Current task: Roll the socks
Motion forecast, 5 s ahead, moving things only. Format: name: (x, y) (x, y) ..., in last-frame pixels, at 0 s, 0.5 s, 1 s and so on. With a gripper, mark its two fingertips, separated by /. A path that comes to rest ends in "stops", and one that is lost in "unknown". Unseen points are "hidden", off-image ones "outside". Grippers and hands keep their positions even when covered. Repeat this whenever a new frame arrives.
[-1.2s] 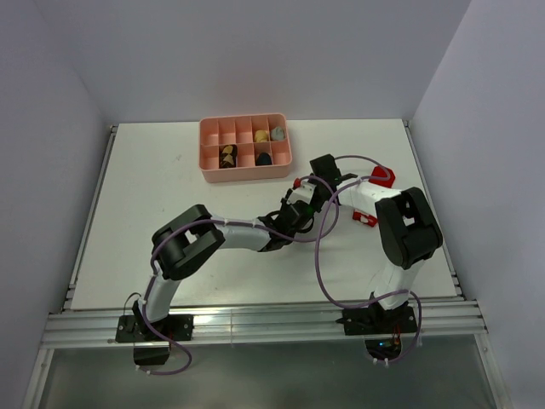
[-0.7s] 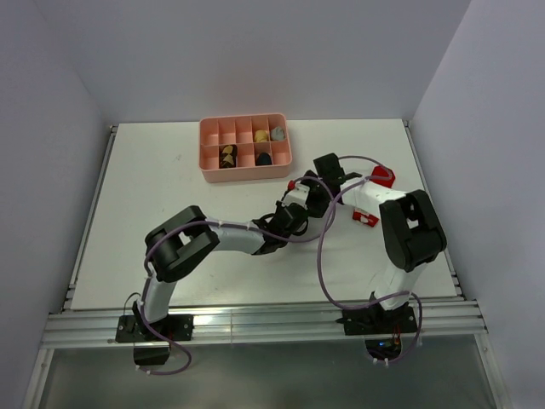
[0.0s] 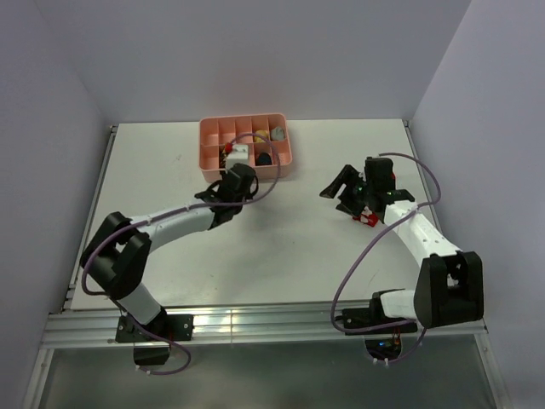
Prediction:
robot's left gripper: (238, 184)/(243, 184) (202, 144)/(206, 143) (204, 152)/(208, 152) (208, 157)/(212, 157) (208, 161)/(212, 160) (205, 161)/(210, 161) (194, 155)/(210, 152) (196, 148)/(205, 147) (198, 155)/(206, 154) (179, 129)/(205, 122) (119, 164)/(150, 148)
robot's right gripper: (322, 194)/(337, 206) (316, 197)/(330, 207) (315, 198)/(328, 207) (314, 200)/(326, 209) (313, 200)/(324, 209) (312, 201)/(323, 210) (311, 201)/(322, 210) (311, 201)/(321, 210) (311, 202)/(321, 210) (323, 194)/(337, 203) (340, 187)/(360, 199)

